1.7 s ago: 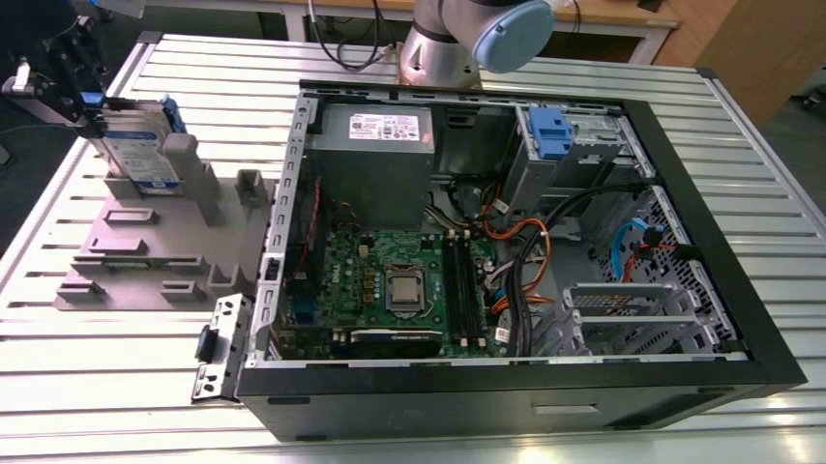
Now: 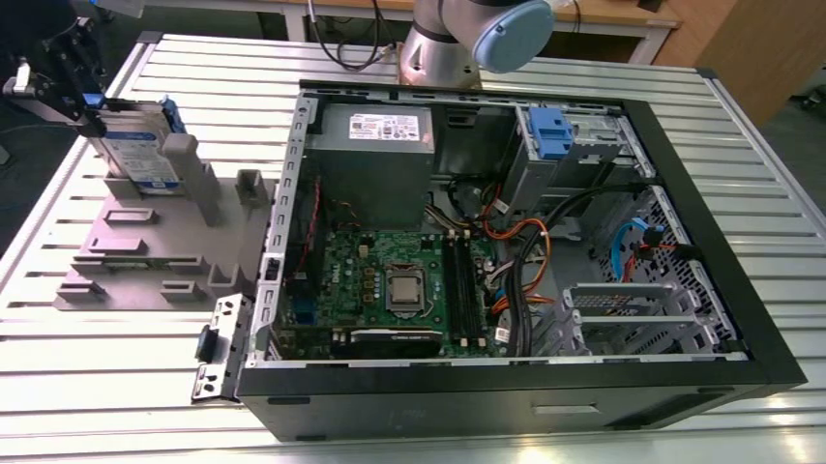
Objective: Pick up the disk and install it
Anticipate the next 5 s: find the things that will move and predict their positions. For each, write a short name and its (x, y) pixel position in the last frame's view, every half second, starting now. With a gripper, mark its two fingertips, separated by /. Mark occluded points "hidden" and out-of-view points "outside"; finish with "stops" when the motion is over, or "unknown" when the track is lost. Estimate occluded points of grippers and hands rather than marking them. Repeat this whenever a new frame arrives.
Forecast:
hard disk in blue caddy: (141, 147) (140, 145) (138, 142) (137, 140) (136, 138) (135, 134) (133, 130) (132, 127) (131, 124) stops
gripper: (106, 122)/(97, 137) (105, 120)/(96, 135) (102, 115)/(93, 131) (101, 113)/(91, 128) (97, 107)/(87, 122) (95, 104)/(85, 120) (92, 100)/(82, 115) (92, 99)/(82, 115) (90, 96)/(79, 112) (87, 92)/(77, 108) (86, 89)/(75, 105)

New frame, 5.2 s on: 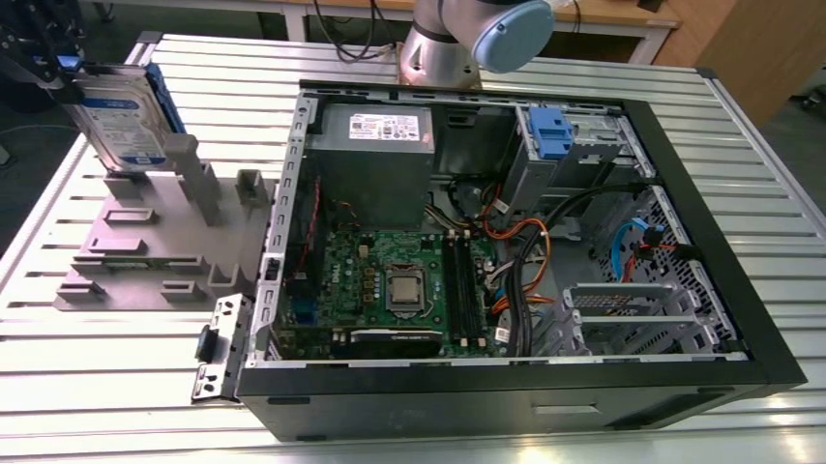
hard disk in blue caddy: (128, 119) (127, 118) (127, 117) (127, 116) (124, 110) (122, 107) stops
gripper: (85, 89)/(75, 104) (85, 88)/(74, 103) (84, 87)/(74, 102) (84, 86)/(73, 102) (82, 83)/(71, 98) (77, 75)/(66, 91) (76, 74)/(65, 90) stops

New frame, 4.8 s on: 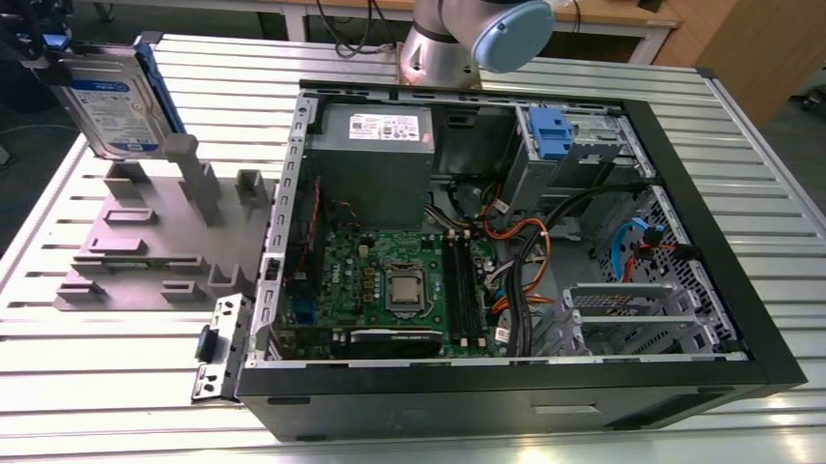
hard disk in blue caddy: (120, 103) (119, 101) (118, 99) (117, 97) (115, 94) (113, 91) (112, 89) (111, 88) (110, 86) (110, 85) (106, 80)
gripper: (74, 70)/(62, 86) (73, 68)/(61, 84) (72, 67)/(60, 82) (70, 64)/(58, 80) (68, 61)/(56, 76) (66, 57)/(54, 73) (64, 54)/(52, 70) (63, 53)/(51, 69) (63, 53)/(51, 68) (62, 51)/(49, 66) (58, 45)/(45, 60)

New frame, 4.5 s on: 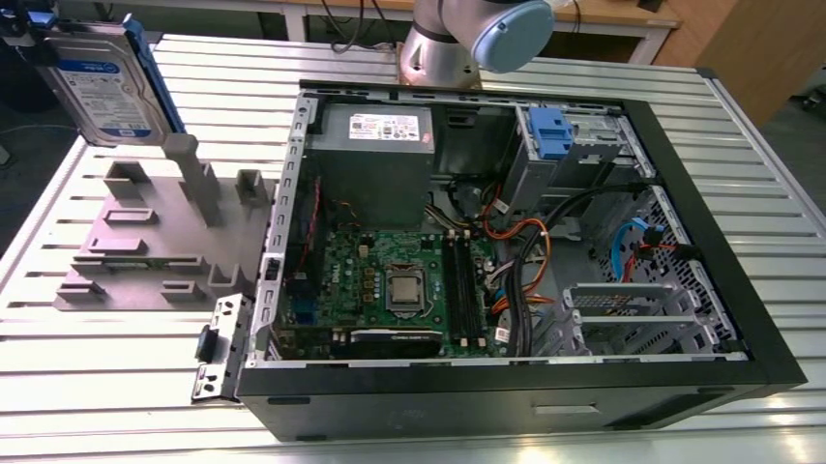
hard disk in blue caddy: (110, 85) (106, 80) (105, 78) (105, 77) (104, 76) (103, 75) (103, 75) (103, 73) (101, 71) stops
gripper: (62, 51)/(49, 66) (58, 45)/(45, 60) (57, 42)/(44, 58) (56, 41)/(43, 57) (55, 39)/(42, 55) (54, 38)/(41, 54) (54, 38)/(41, 53) (53, 37)/(40, 52) (52, 35)/(38, 50) (51, 33)/(38, 49) (47, 27)/(34, 43)

